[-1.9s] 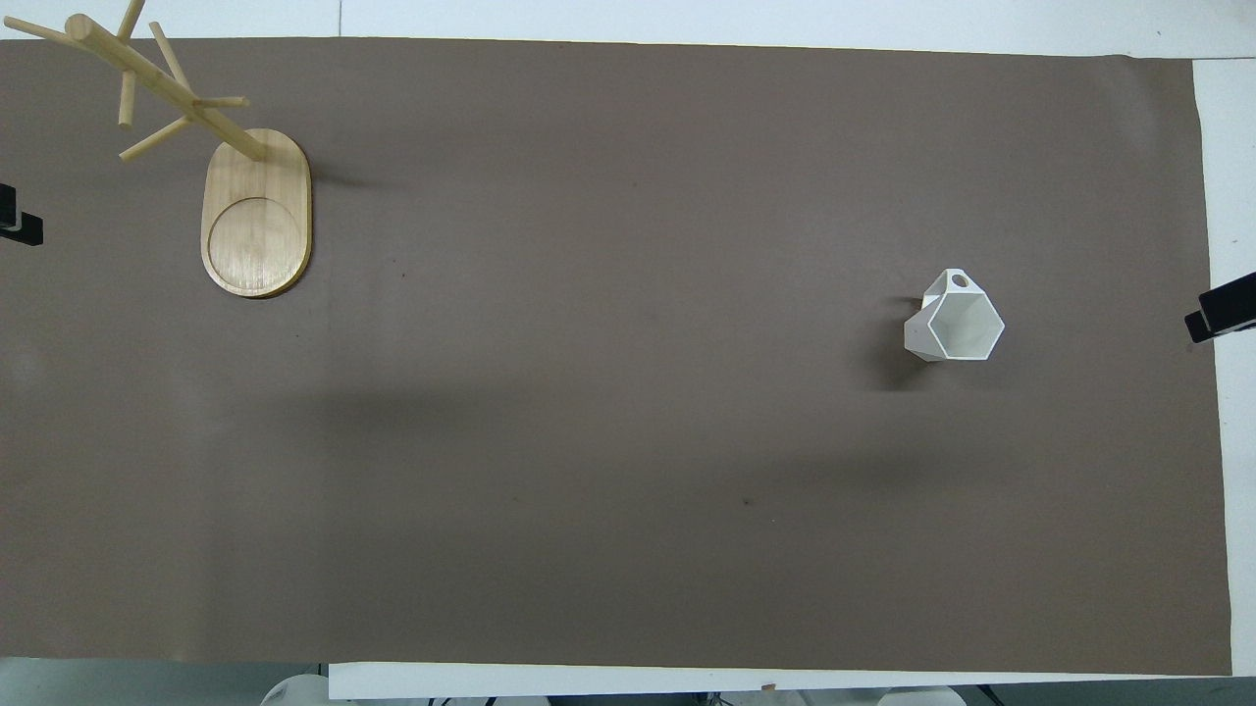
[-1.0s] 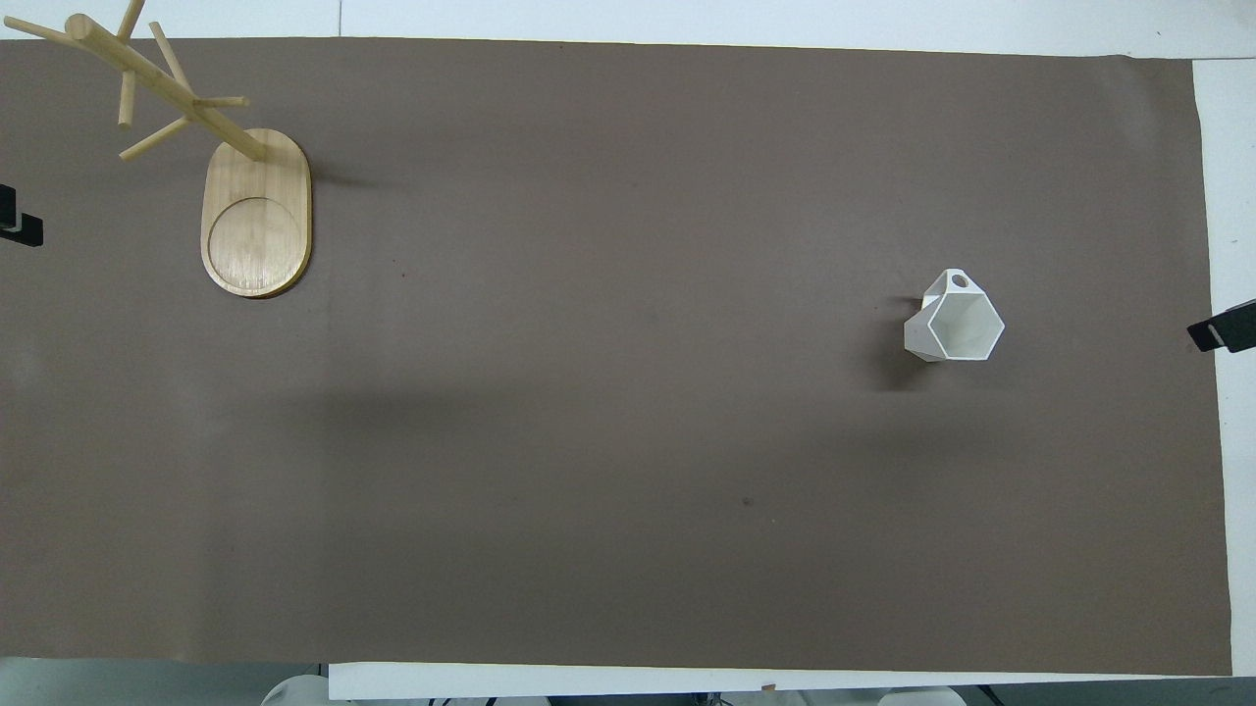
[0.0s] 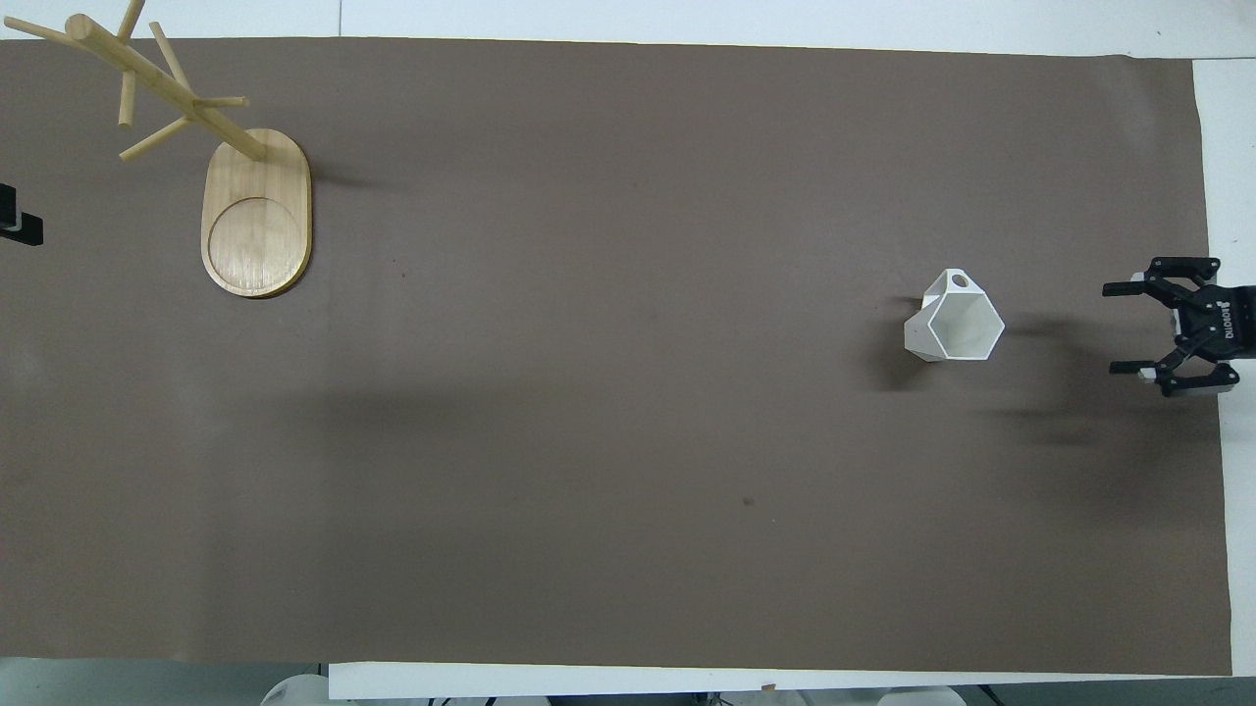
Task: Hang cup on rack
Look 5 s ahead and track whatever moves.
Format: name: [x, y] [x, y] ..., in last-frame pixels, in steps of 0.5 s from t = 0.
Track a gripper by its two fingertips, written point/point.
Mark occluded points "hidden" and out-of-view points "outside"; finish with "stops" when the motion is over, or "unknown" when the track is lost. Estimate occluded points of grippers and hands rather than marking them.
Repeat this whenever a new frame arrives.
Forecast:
white faceted cup: [954, 320] [954, 320] [954, 320] [950, 320] [948, 323] [948, 325] [946, 327] [936, 324] [808, 266] [583, 263] [559, 260]
robot's left gripper: [26, 232]/outside [26, 232]/outside [26, 232]/outside [27, 232]/outside [27, 232]/outside [28, 232]/outside [28, 232]/outside [28, 231]/outside [99, 210]/outside [507, 253]/[419, 298] [546, 250]/[471, 292]
robot's right gripper: [1099, 291]/[1106, 363] [997, 306]/[1004, 375] [962, 301]/[971, 371] [946, 300]/[955, 370] [939, 305]/[947, 374] [929, 303]/[938, 373] [919, 308]/[926, 377] [909, 314]/[916, 371] [761, 242]/[765, 304] [573, 252]/[565, 312] [554, 245]/[543, 306]

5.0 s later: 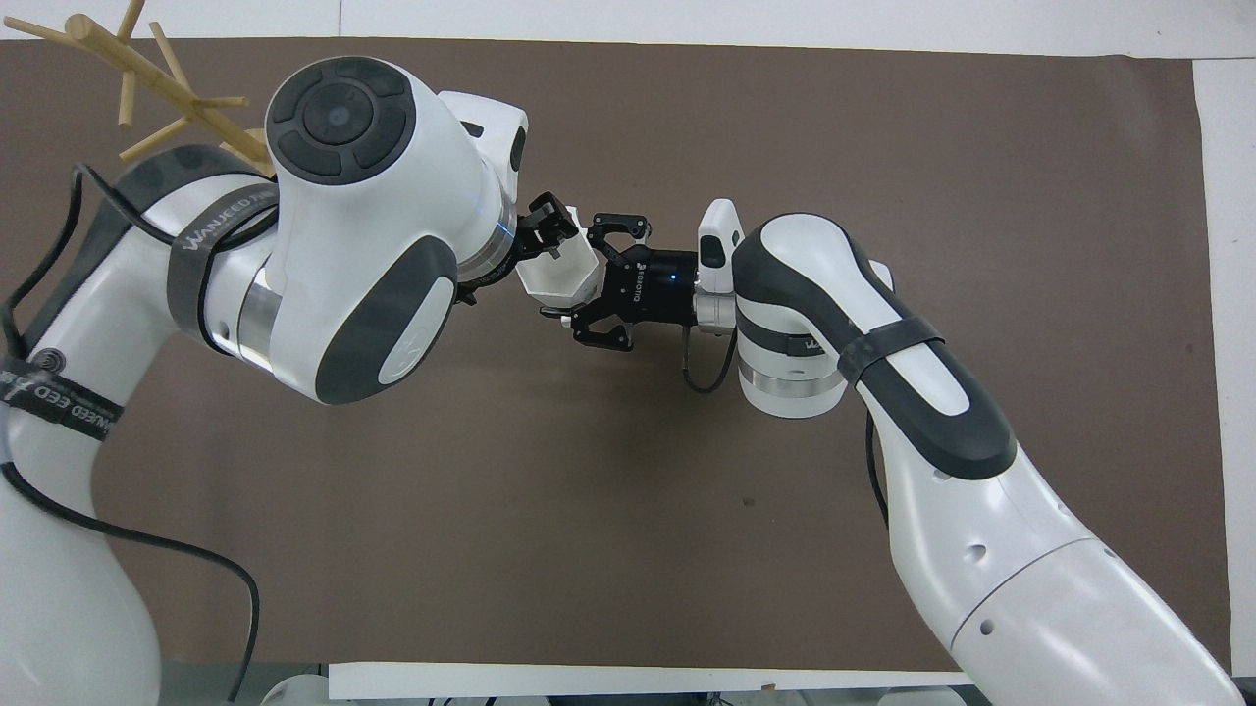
white faceted cup: [559, 261] [559, 255] [557, 245] [490, 159] [355, 105] [301, 114] [287, 119] [262, 135] [248, 133] stops
robot's left gripper: [545, 249]/[469, 293] [539, 288]/[507, 305] [525, 275]/[521, 277] [464, 192]/[460, 195] [341, 142]/[339, 145] [297, 149]/[296, 152] [284, 152]/[284, 155] [261, 165]/[260, 171] [238, 157]/[231, 209] [198, 234]/[169, 309] [70, 284]/outside
robot's right gripper: [555, 246]/[544, 307] [551, 242]/[539, 303] [551, 232]/[538, 294] [602, 206]/[585, 284] [826, 232]/[832, 308] [1013, 241]/[1030, 321] [1187, 244]/[1175, 341] outside/[1229, 332] outside/[1179, 336] outside/[1177, 332] outside/[1156, 327]

